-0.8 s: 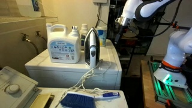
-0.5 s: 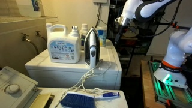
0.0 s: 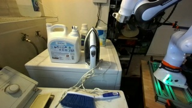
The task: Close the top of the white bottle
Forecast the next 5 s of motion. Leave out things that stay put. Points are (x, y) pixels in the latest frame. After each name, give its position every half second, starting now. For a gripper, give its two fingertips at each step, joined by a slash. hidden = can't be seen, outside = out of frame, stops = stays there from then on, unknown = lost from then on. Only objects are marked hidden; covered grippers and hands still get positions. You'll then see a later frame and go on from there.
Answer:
gripper: (116, 36)/(114, 42) (110, 28)/(109, 36) (105, 23)/(104, 32) (101, 23)/(99, 31) (100, 22)/(97, 30) (102, 18)/(98, 26) (106, 14)/(102, 21) (111, 15)/(106, 21) (110, 19)/(106, 25) (107, 24)/(104, 30) (102, 23)/(99, 30)

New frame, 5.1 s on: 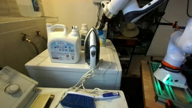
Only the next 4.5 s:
gripper: (100, 22)/(99, 29) (99, 19)/(97, 27) (101, 17)/(99, 24) (105, 13)/(102, 20) (108, 13)/(104, 20) (110, 17)/(105, 23) (110, 20)/(106, 25) (110, 22)/(106, 26) (111, 22)/(106, 25) (113, 20)/(107, 21)

